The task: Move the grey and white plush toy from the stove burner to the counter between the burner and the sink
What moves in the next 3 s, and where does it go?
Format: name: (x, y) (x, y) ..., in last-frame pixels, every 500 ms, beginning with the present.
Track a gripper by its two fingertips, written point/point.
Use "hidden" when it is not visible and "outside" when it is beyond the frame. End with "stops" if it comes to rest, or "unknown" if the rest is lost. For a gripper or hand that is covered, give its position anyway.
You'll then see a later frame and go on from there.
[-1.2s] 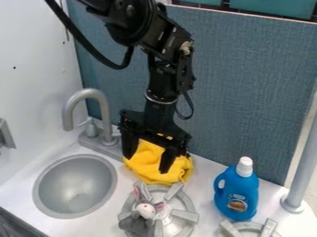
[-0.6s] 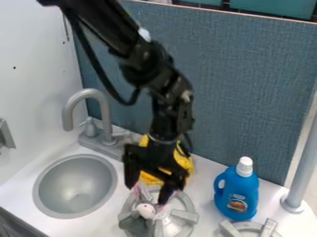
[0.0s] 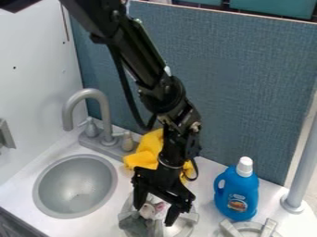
grey and white plush toy: (141, 217) (141, 217) (137, 212) (122, 199) (97, 200) (96, 209) (95, 215)
black robot gripper: (137, 209)/(168, 225) (133, 206)/(161, 221) (131, 203)/(153, 213) (116, 189)/(136, 195) (91, 192)/(110, 198) (88, 200)/(109, 208) (87, 204)/(115, 212)

